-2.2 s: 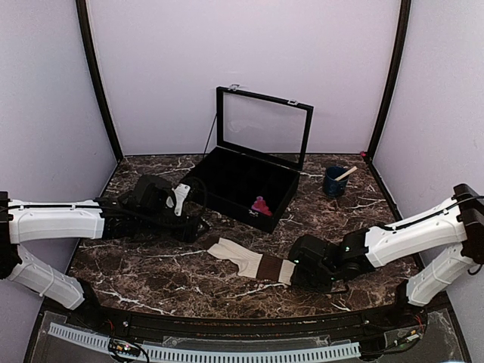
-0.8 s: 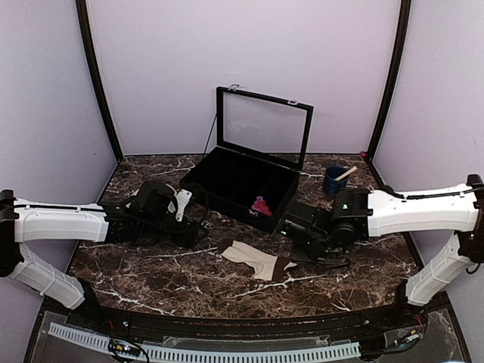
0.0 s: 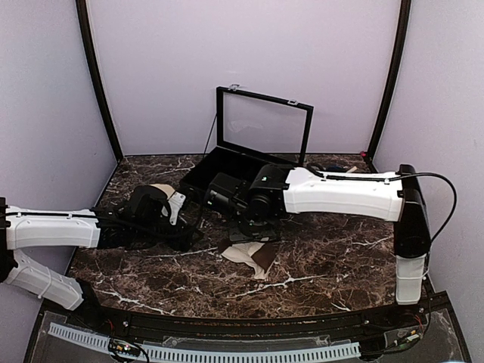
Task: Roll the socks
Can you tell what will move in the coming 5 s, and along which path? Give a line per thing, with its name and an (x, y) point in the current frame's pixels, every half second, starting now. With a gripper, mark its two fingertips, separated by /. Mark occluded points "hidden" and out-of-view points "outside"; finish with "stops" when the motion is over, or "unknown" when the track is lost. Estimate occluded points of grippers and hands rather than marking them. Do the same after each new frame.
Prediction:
robot's left gripper: (187, 227)/(203, 236) (185, 229)/(201, 237) (185, 229)/(201, 237) (186, 231)/(202, 239) (215, 237)/(225, 243) (239, 246)/(239, 246) (238, 249)/(238, 249) (232, 251)/(232, 251) (230, 249)/(230, 249) (228, 245)/(228, 245) (228, 246)/(229, 246)
robot's right gripper: (245, 234)/(245, 234) (237, 242)/(237, 242) (234, 241)/(234, 240) (227, 238)/(244, 235) (260, 251)/(260, 251) (256, 253)/(256, 253) (252, 252)/(252, 252) (252, 258)/(252, 258) (263, 259)/(263, 259) (259, 249)/(262, 248) (267, 242)/(274, 241)

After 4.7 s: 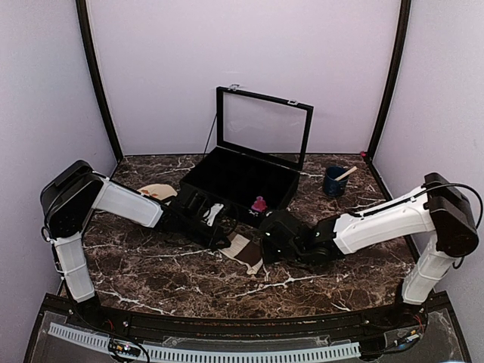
brown and cream socks: (244, 252) (245, 252) (241, 251) (234, 250) (230, 249) (229, 249) (228, 249) (228, 251) (228, 254) stops
robot's left gripper: (228, 244)/(228, 245) (229, 246)/(229, 247) (224, 243)/(231, 247) (212, 244)/(222, 249) (210, 230)/(223, 235) (202, 246)/(207, 247) (200, 256)/(200, 257) (206, 252)/(206, 252) (207, 249)/(208, 249) (193, 248)/(199, 250) (192, 259)/(205, 264)
robot's right gripper: (262, 245)/(268, 244) (268, 244)/(274, 242) (264, 251)/(271, 249) (255, 264)/(261, 262) (253, 252)/(259, 250) (250, 235)/(257, 233) (249, 239)/(256, 237) (251, 246)/(257, 244) (244, 261)/(251, 259) (245, 266)/(251, 263) (245, 259)/(257, 254)

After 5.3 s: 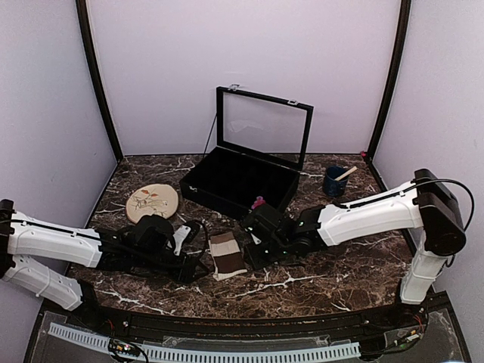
brown and cream socks: (228, 256) (228, 256) (228, 256) (230, 256) (231, 259) (231, 262) (222, 263) (218, 269) (211, 272) stops
robot's left gripper: (196, 267)/(209, 273) (208, 275)/(221, 281) (213, 270)/(227, 276) (222, 273)/(230, 277) (229, 279)/(229, 279) (227, 282)/(227, 282) (216, 280)/(217, 280) (208, 287)/(209, 287) (205, 291)/(205, 290) stops
robot's right gripper: (245, 259)/(256, 254) (239, 247)/(250, 242) (247, 255)/(258, 249) (251, 256)/(261, 250) (252, 257)/(263, 251) (259, 258)/(268, 251) (252, 278)/(258, 267) (233, 293)/(235, 283) (220, 294)/(222, 284) (219, 293)/(220, 288) (219, 287)/(219, 287)

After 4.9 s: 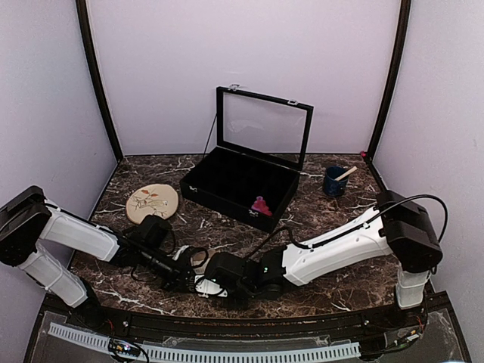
robot's left gripper: (204, 290)/(204, 289) (193, 287)/(204, 280) (192, 281)/(202, 277) (194, 274)/(200, 272) (177, 267)/(183, 264) (174, 267)/(179, 266) (173, 270)/(183, 272) (180, 275)/(190, 280) (188, 276)/(197, 284) (192, 277)/(202, 285) (197, 276)/(204, 282)
robot's right gripper: (219, 288)/(219, 288) (221, 285)/(221, 284) (236, 288)/(236, 288) (213, 290)/(213, 290) (215, 290)/(215, 290) (211, 286)/(211, 286) stops

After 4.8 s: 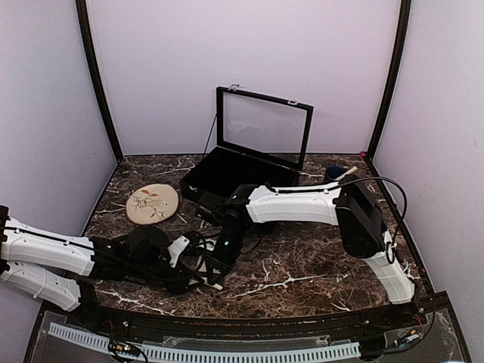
robot's left gripper: (195, 276)/(203, 283) (200, 278)/(204, 282) (202, 281)/(202, 282) (197, 282)/(198, 283) (197, 284)/(197, 285) (198, 285)/(198, 285) (198, 282)/(198, 282) (203, 282)/(203, 282) (205, 282)/(206, 282) stops
robot's right gripper: (211, 283)/(211, 283) (212, 284)/(212, 284) (214, 285)/(214, 284) (216, 284)/(219, 282) (219, 276)/(223, 273) (227, 270)/(232, 266) (227, 280)/(232, 272) (218, 282)/(222, 271) (209, 288)/(212, 277) (210, 291)/(211, 280) (213, 293)/(214, 283)

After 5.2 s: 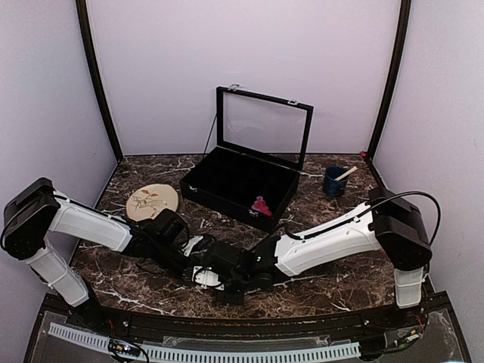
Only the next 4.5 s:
robot's left gripper: (207, 282)/(207, 282) (207, 282)/(208, 282) (207, 282)/(208, 282) (203, 279)/(211, 279) (193, 275)/(203, 275) (186, 266)/(197, 268) (190, 271)/(201, 279) (203, 276)/(213, 290) (211, 276)/(218, 293) (211, 278)/(217, 294)
robot's right gripper: (216, 293)/(218, 283) (218, 289)/(220, 280) (221, 284)/(222, 281) (222, 285)/(222, 285) (226, 287)/(226, 287) stops

